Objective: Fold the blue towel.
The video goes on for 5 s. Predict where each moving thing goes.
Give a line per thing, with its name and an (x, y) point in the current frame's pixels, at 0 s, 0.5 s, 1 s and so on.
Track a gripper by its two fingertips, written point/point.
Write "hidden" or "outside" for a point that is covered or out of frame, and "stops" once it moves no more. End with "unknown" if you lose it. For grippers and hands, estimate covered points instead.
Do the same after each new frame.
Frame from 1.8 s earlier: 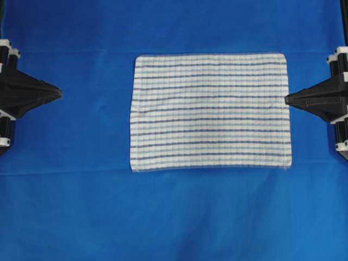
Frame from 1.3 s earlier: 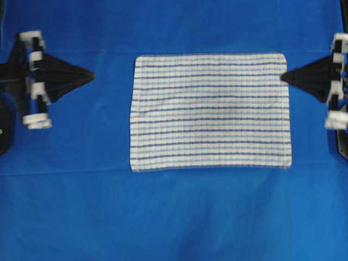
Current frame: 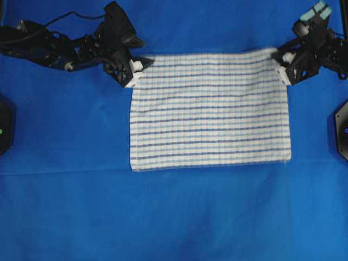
blue and white striped towel: (210, 110) (210, 110) (211, 108) (212, 114) (211, 128) (210, 135) stops
robot's left gripper: (146, 43)/(156, 63) (150, 54)/(151, 56) (154, 46)/(155, 48) (151, 62)/(152, 65) (145, 107)/(146, 110) (141, 137)/(141, 140) (143, 141)/(143, 149) (144, 109)/(146, 136) (143, 99)/(145, 125) (139, 100)/(142, 122) (139, 112)/(139, 115)
robot's right gripper: (271, 62)/(286, 48) (276, 60)/(283, 53) (282, 56)/(289, 49) (289, 69)/(296, 61) (284, 110)/(288, 102) (286, 138)/(290, 129) (286, 145)/(289, 135) (282, 137)/(293, 113) (283, 119)/(298, 96) (275, 119)/(289, 98) (278, 111)/(283, 103)

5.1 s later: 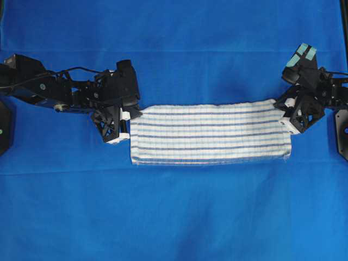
blue and white striped towel: (211, 133) (216, 120) (221, 107) (227, 98) (231, 94) (241, 94) (259, 99) (263, 104) (240, 108) (226, 111) (219, 113)
robot's left gripper: (139, 112)/(139, 115) (142, 104)/(142, 108) (140, 97)/(141, 101) (153, 123)/(152, 127) (198, 155)/(197, 159) (225, 170)/(225, 174) (265, 178)/(265, 182) (272, 180)/(271, 184) (226, 180)/(225, 183) (220, 181)/(220, 185) (206, 165)/(204, 193)
robot's right gripper: (278, 111)/(283, 103) (288, 96)/(294, 87) (299, 86)/(305, 77) (292, 64)/(299, 55) (269, 31)/(277, 23) (240, 12)/(248, 3) (251, 13)/(259, 4) (251, 24)/(258, 15) (210, 30)/(217, 21) (206, 34)/(213, 24) (198, 53)/(211, 27)

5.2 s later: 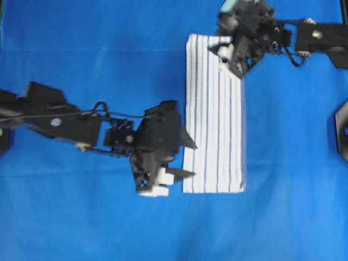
blue and white striped towel: (215, 114) (215, 114) (215, 114) (215, 114) (215, 114) (215, 114) (215, 113) (215, 115) (215, 117) (215, 134) (215, 145)
robot's left gripper: (197, 148)/(195, 176) (162, 73)/(164, 102) (149, 61)/(154, 89) (175, 34)/(184, 64) (185, 25)/(196, 52) (192, 28)/(198, 42) (192, 41)/(193, 44) (189, 38)/(190, 41) (188, 43)/(189, 46) (187, 95)/(187, 99) (183, 146)/(183, 150)
robot's right gripper: (205, 55)/(219, 29) (246, 68)/(258, 38) (261, 73)/(273, 44) (249, 52)/(265, 30) (237, 50)/(254, 31) (237, 51)/(250, 36) (237, 46)/(244, 38) (236, 40)/(242, 32) (239, 51)/(246, 41) (246, 99)/(250, 88) (248, 145)/(249, 133)

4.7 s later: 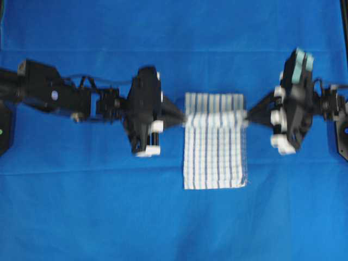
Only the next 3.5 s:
robot's left gripper: (185, 118)/(185, 122) (185, 155)/(184, 158) (185, 158)/(185, 161) (188, 151)/(186, 171) (169, 141)/(164, 173) (110, 112)/(104, 148) (55, 83)/(53, 118) (48, 84)/(47, 118)
robot's right gripper: (246, 123)/(248, 111) (247, 151)/(249, 139) (245, 160)/(247, 148) (245, 170)/(248, 141) (255, 169)/(255, 139) (285, 135)/(285, 100) (308, 124)/(309, 90) (305, 122)/(307, 90)

